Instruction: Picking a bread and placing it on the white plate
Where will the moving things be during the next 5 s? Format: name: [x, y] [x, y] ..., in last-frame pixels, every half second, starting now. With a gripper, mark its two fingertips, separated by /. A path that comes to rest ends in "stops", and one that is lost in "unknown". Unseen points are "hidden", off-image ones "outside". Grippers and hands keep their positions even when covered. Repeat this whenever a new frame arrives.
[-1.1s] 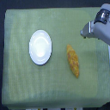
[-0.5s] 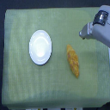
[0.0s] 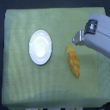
golden bread loaf: [73, 61] [73, 61] [73, 61] [73, 61] [73, 61] [73, 61] [72, 61] [73, 60] [73, 59] [73, 55] [69, 46]
robot gripper: [76, 45]/[90, 46] [69, 50]/[82, 51] [66, 53]/[79, 54] [65, 54]/[77, 55] [66, 55]/[78, 56] [66, 56]/[78, 57] [67, 56]/[76, 57] [67, 55]/[76, 56] [68, 54]/[76, 55] [68, 50]/[76, 50] [64, 40]/[73, 41]

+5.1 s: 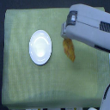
golden bread loaf: [69, 44] [54, 44] [45, 45] [42, 45] [40, 44] stops
robot gripper: [64, 38]/[72, 39] [49, 39]/[58, 39] [40, 39]/[48, 40] [37, 39]/[45, 40] [34, 39]/[43, 40] [32, 40]/[43, 41] [31, 40]/[43, 41] [32, 33]/[45, 34] [34, 25]/[48, 26] [41, 23]/[54, 24] [52, 24]/[66, 26]

